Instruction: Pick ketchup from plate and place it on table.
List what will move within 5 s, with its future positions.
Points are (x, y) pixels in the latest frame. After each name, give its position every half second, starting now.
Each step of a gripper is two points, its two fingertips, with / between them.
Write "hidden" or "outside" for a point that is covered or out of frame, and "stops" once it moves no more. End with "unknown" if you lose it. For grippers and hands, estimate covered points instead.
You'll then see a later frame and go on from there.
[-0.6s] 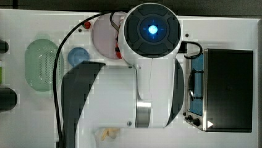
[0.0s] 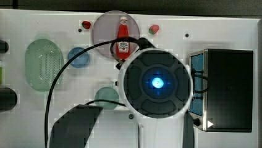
red ketchup bottle: (123, 38) (123, 38) (123, 38) (123, 38) (123, 38) (123, 38) (122, 33) (121, 31) (129, 31) (137, 31) (145, 32)
gripper: (150, 93)/(128, 72) (150, 82)/(131, 63) (144, 68)/(125, 55) (141, 56)/(122, 49) (139, 51)/(121, 47) (136, 49)/(119, 46) (133, 44)/(116, 42) (129, 43)/(118, 42) (131, 41)/(119, 40) (137, 43)/(123, 41) (154, 54)/(137, 48)

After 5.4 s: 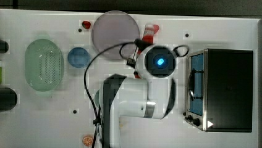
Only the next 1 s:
red ketchup bottle: (144, 53) (142, 63) (139, 73)
gripper: (151, 70)/(137, 65) (144, 96)/(133, 92) (146, 89)/(133, 85)

